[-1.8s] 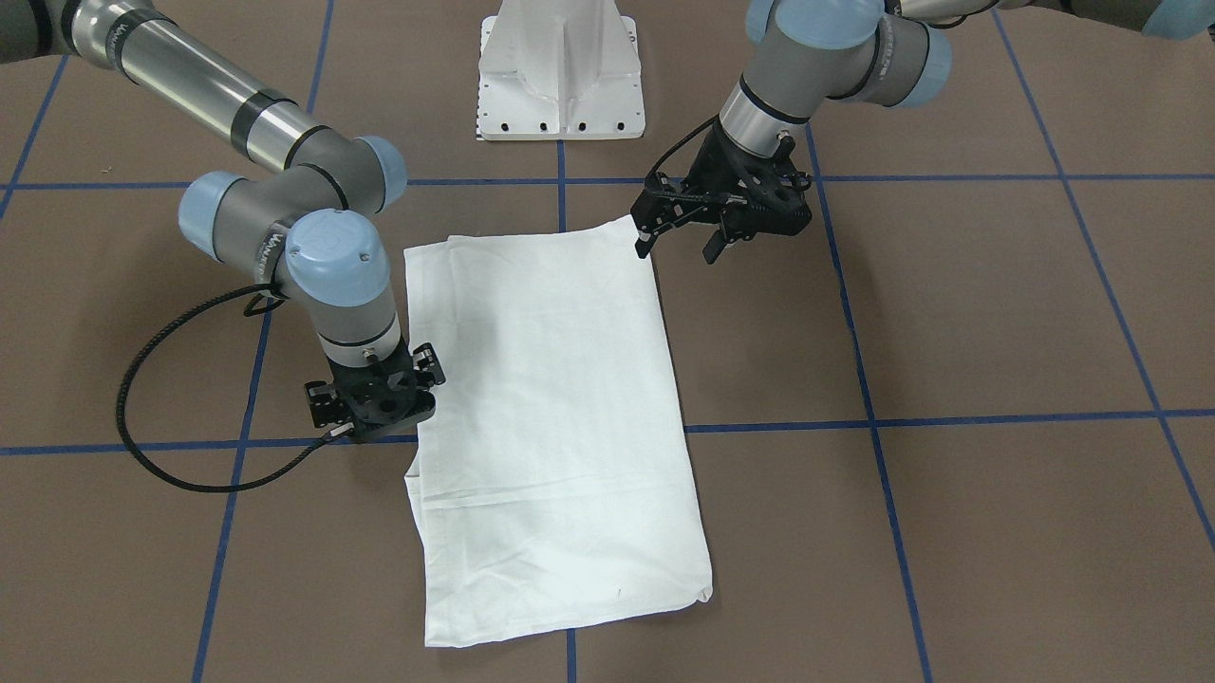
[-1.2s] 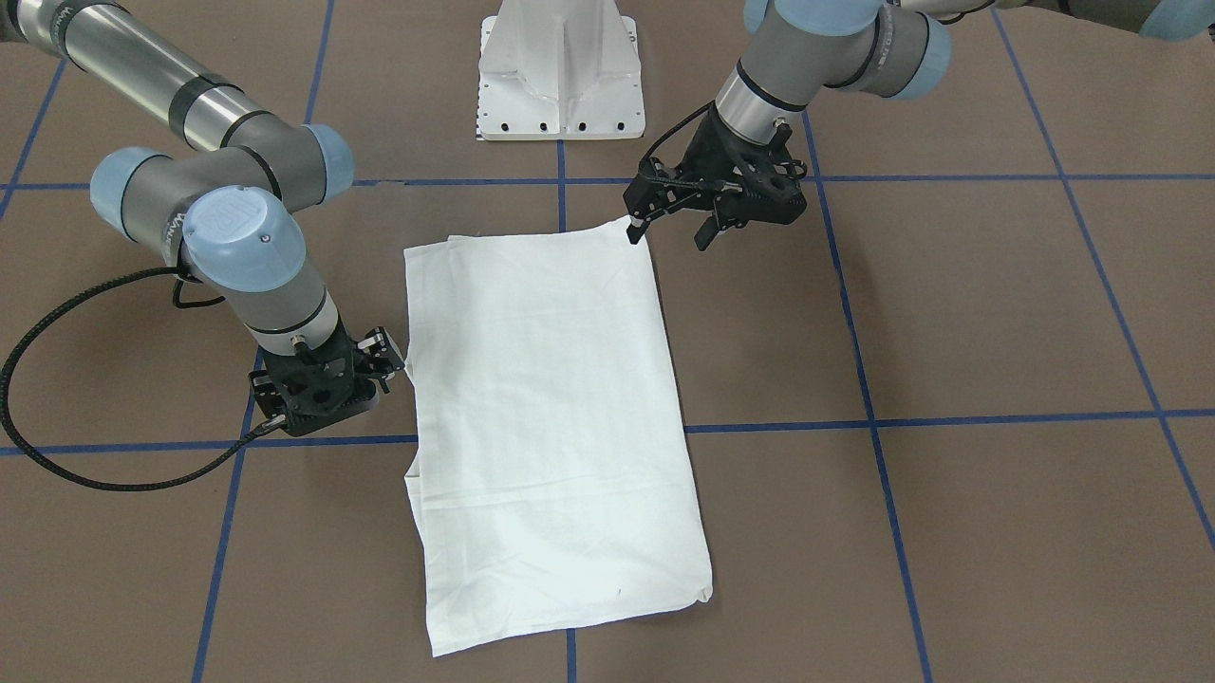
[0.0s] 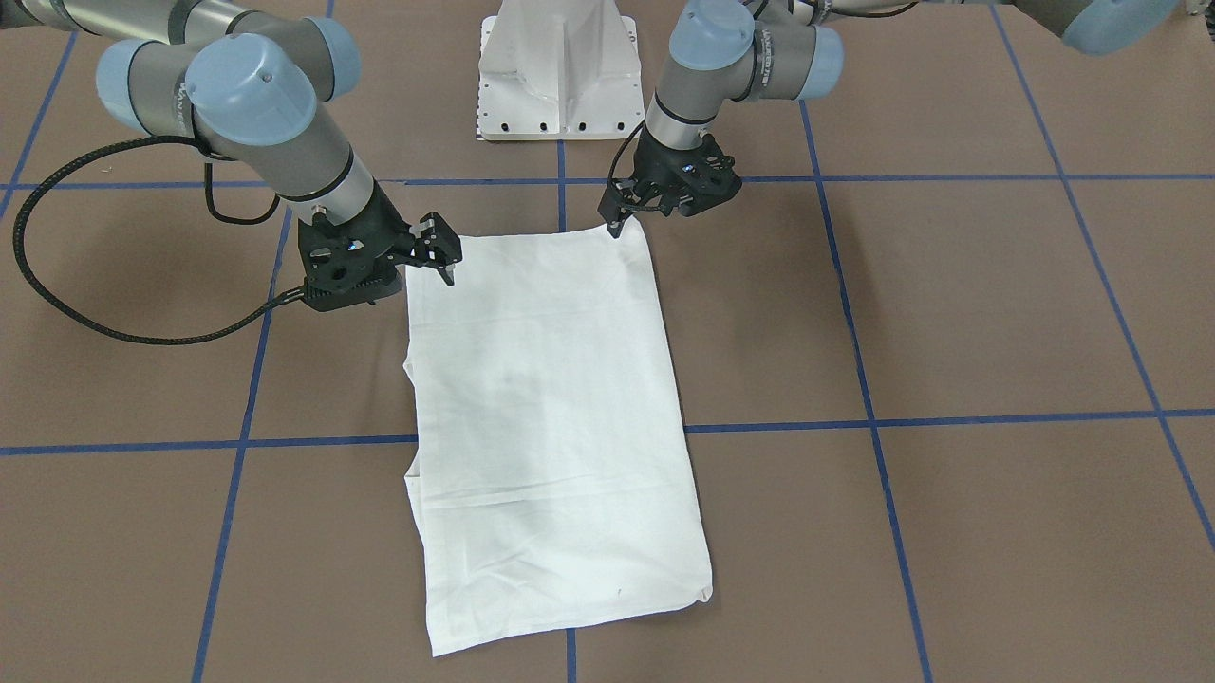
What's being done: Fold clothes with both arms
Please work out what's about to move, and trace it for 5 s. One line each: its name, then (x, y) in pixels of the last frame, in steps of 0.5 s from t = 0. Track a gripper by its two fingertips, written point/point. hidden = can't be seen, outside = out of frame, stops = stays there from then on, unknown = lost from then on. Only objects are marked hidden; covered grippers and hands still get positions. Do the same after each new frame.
robot's left gripper: (660, 214)/(613, 233) (652, 222)/(612, 238) (642, 227)/(610, 240) (640, 229)/(613, 240) (635, 233)/(617, 241) (632, 238)/(620, 243) stops
robot's right gripper: (448, 281)/(378, 298) (454, 278)/(384, 295) (454, 278)/(384, 295) (455, 278)/(385, 295) (456, 277)/(386, 295) (457, 278)/(386, 295) (458, 278)/(388, 291) (483, 277)/(419, 268) (486, 266)/(431, 245) (483, 251)/(430, 225) (488, 246)/(435, 221)

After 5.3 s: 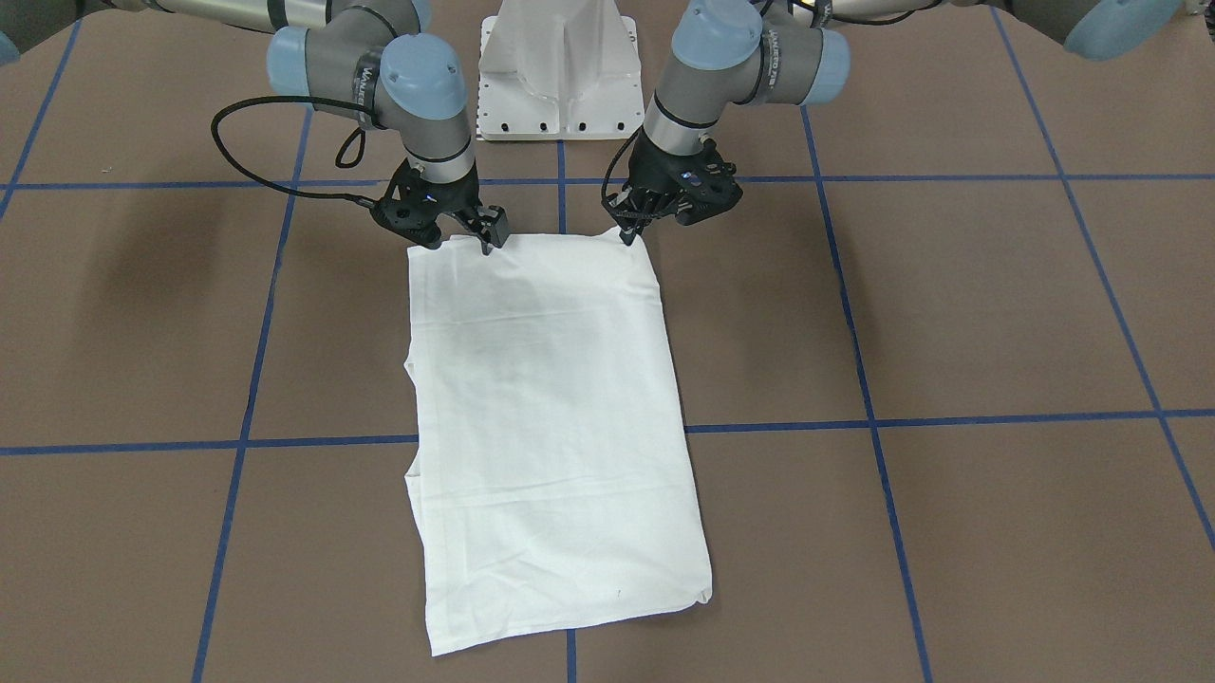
white cloth garment: (551, 433) (551, 433) (551, 433) (551, 433) (550, 432) (549, 429) (549, 410) (550, 391) (551, 351) (553, 296) (556, 304)
robot's left gripper: (627, 240)/(626, 241) (626, 238)/(624, 239) (626, 238)/(624, 238) (626, 237)/(625, 238) (626, 237)/(625, 237) (627, 238)/(626, 238) (627, 238)/(626, 239) (630, 221)/(628, 222) (631, 163)/(629, 164) (633, 92)/(632, 93) (636, 96)/(635, 97)
robot's right gripper: (487, 250)/(434, 225) (484, 253)/(432, 228) (484, 253)/(431, 228) (483, 259)/(432, 234) (486, 260)/(439, 238) (479, 254)/(460, 246) (475, 245)/(472, 244) (485, 223)/(482, 222) (504, 165)/(500, 164) (498, 107)/(495, 106) (499, 124)/(496, 124)

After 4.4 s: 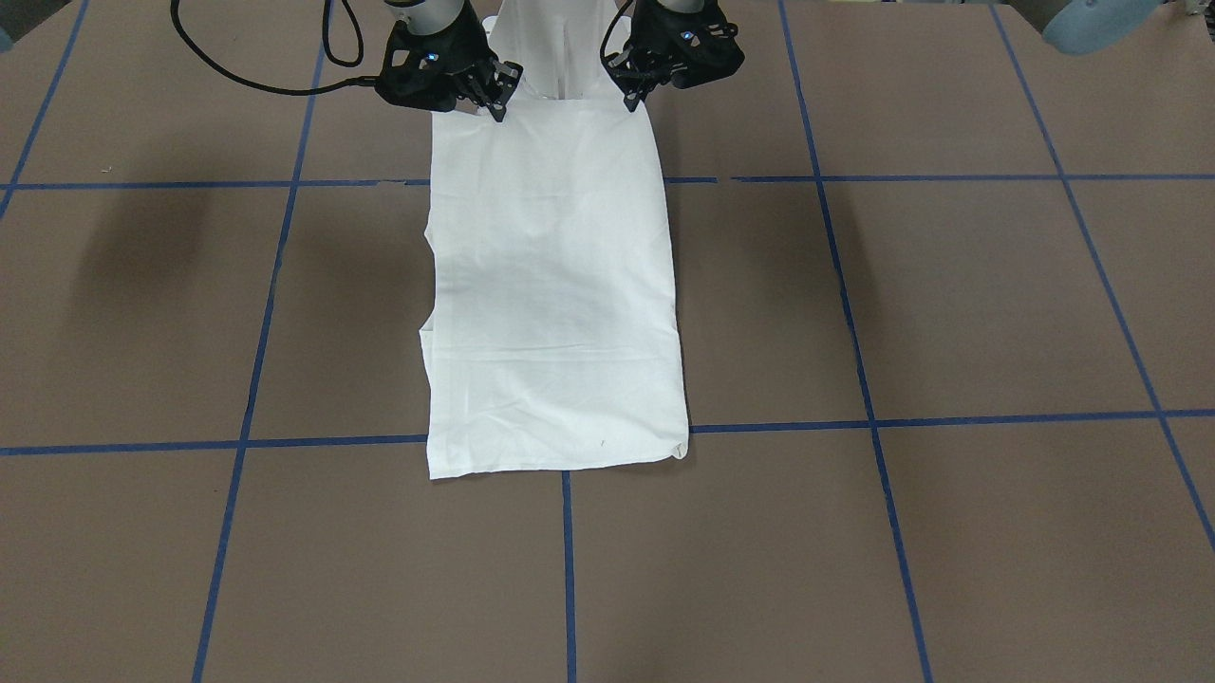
white cloth garment: (552, 294) (555, 302) (558, 309) (560, 319) (561, 334) (562, 348) stops
robot's left gripper: (632, 107)/(630, 108) (633, 85)/(631, 85) (651, 139)/(649, 140) (645, 220)/(643, 221) (654, 298)/(652, 298) (657, 327)/(655, 328) (659, 338)/(657, 339) (662, 351)/(660, 352) (667, 349)/(651, 355) (716, 354)/(663, 375) (851, 373)/(787, 387)
robot's right gripper: (500, 116)/(497, 116) (498, 110)/(495, 110) (496, 172)/(493, 172) (484, 235)/(480, 234) (500, 281)/(497, 281) (504, 322)/(501, 321) (503, 339)/(500, 338) (498, 342)/(494, 341) (500, 352)/(481, 344) (520, 355)/(461, 333) (454, 366)/(380, 354)

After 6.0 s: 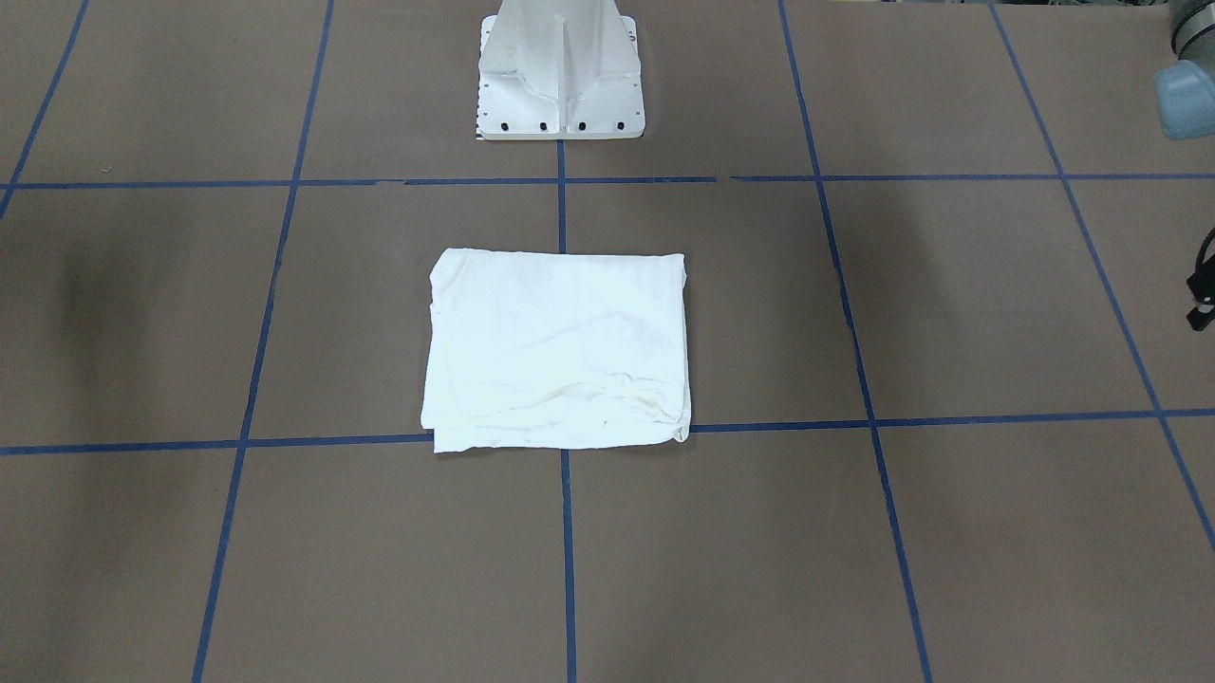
robot's left gripper: outside/(1193, 327) outside outside outside outside outside stops

